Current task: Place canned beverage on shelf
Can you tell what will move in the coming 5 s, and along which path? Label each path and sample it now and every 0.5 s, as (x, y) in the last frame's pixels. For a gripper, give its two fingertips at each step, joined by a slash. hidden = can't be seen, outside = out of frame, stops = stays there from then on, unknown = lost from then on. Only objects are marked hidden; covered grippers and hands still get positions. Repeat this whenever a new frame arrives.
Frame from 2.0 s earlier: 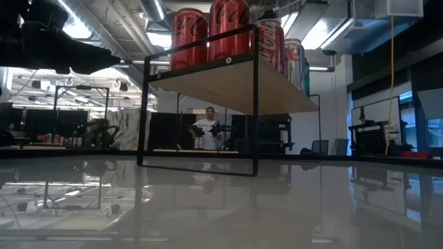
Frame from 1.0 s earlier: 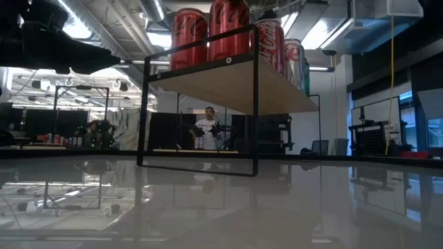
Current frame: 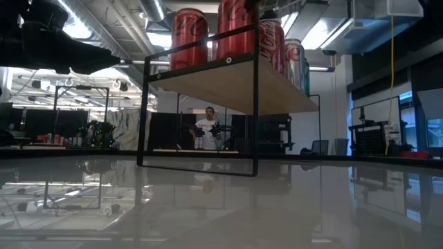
red Coca-Cola can: (237, 28) (241, 27) (243, 26) stops
robot's right gripper: (246, 9)/(229, 23) (255, 14)/(228, 20) (260, 17)/(232, 23) (259, 17)/(231, 23) (258, 17)/(231, 23) (258, 17)/(231, 23) (258, 17)/(230, 23) (262, 21)/(229, 27) (261, 18)/(229, 24) outside outside

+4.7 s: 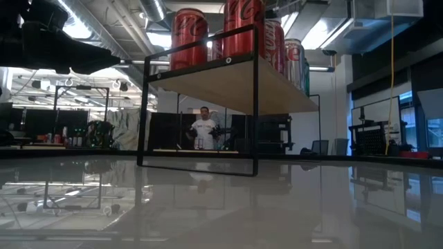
robot's right gripper: outside outside outside outside outside (353, 20)/(353, 20) (358, 34)/(358, 34) (355, 47)/(355, 47) (349, 65)/(349, 65) stops

